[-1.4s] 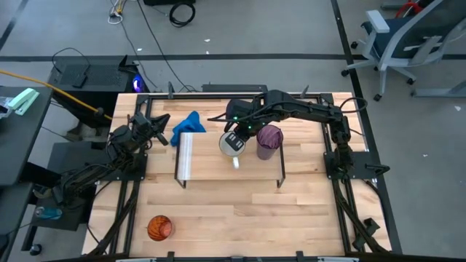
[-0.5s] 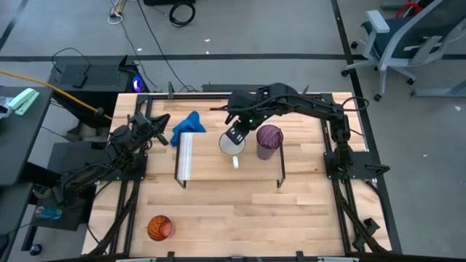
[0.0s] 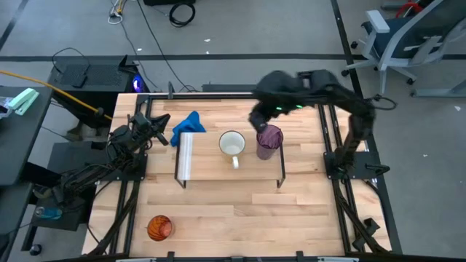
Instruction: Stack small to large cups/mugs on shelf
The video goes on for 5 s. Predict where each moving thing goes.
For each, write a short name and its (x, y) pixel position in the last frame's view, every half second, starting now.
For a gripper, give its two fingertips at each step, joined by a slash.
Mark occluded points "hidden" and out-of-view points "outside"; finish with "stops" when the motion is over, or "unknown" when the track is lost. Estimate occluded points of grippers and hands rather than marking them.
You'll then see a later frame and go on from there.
robot's right gripper: (249, 117)/(252, 113) (269, 144)/(269, 143) (259, 157)/(259, 157) (244, 154)/(244, 154) (239, 167)/(239, 167) (237, 165)/(237, 165) (236, 165)/(236, 165) (240, 166)/(240, 166) (283, 122)/(283, 122) (290, 91)/(290, 91) (274, 87)/(274, 87)

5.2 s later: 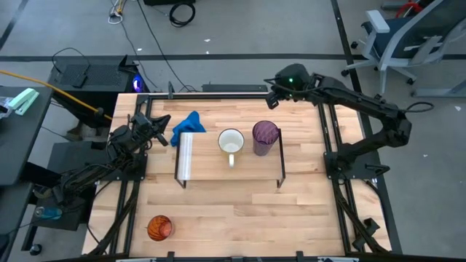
robot's left gripper: (170, 116)/(170, 116) (170, 116)/(170, 116) (169, 116)/(170, 117) (169, 116)/(170, 117) (170, 116)/(170, 116) (170, 116)/(170, 116) (169, 116)/(170, 116) (171, 121)/(172, 122) (135, 138)/(135, 139) (142, 150)/(142, 150) (139, 152)/(139, 152)
robot's right gripper: (272, 88)/(272, 88) (271, 96)/(271, 96) (268, 102)/(268, 102) (270, 104)/(270, 104) (276, 97)/(276, 97) (298, 89)/(299, 89) (299, 126)/(299, 126) (294, 163)/(294, 163) (298, 173)/(298, 173) (298, 179)/(298, 179) (296, 181)/(297, 181)

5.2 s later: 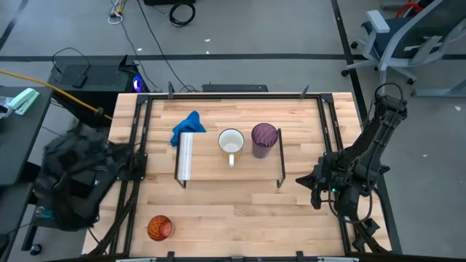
robot's left gripper: (133, 143)/(133, 143) (114, 118)/(114, 118) (133, 90)/(133, 90) (154, 83)/(154, 83) (178, 102)/(178, 102) (200, 153)/(200, 153) (199, 189)/(199, 189) (174, 192)/(174, 192) (153, 210)/(153, 210) (152, 218)/(152, 218) (152, 216)/(155, 219)

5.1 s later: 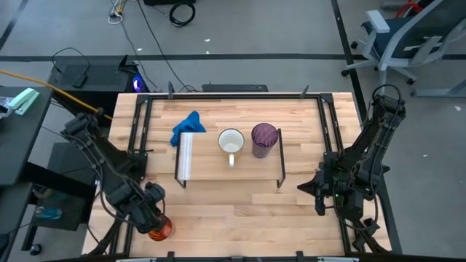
orange textured cup: (160, 228) (160, 228) (160, 228) (161, 227) (163, 226) (178, 202) (194, 166) (197, 141) (196, 138) (195, 141) (197, 142)
robot's left gripper: (152, 215)/(156, 218) (153, 215)/(157, 219) (153, 215)/(157, 219) (155, 217)/(156, 217) (157, 217)/(158, 217) (168, 192)/(168, 192) (184, 155)/(184, 155) (186, 133)/(186, 134) (185, 124)/(185, 124) (186, 133)/(186, 133) (188, 134)/(188, 134)

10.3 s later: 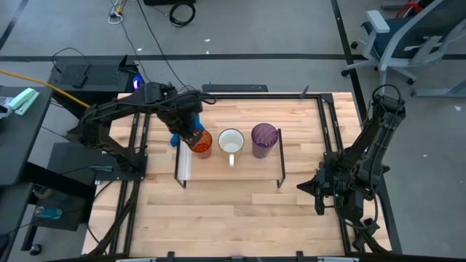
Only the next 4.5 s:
robot's left gripper: (187, 134)/(190, 137) (171, 128)/(174, 131) (161, 120)/(164, 124) (172, 134)/(174, 139) (194, 177)/(191, 183) (213, 108)/(212, 114) (185, 55)/(187, 59) (120, 36)/(125, 39) (86, 67)/(91, 69) (78, 91)/(83, 93)
robot's right gripper: (297, 186)/(297, 186) (297, 186)/(297, 186) (297, 186)/(297, 186) (297, 191)/(297, 191) (295, 196)/(295, 195) (295, 197)/(295, 196) (295, 200)/(295, 200) (295, 200)/(295, 200) (295, 200)/(295, 200) (294, 206)/(294, 206)

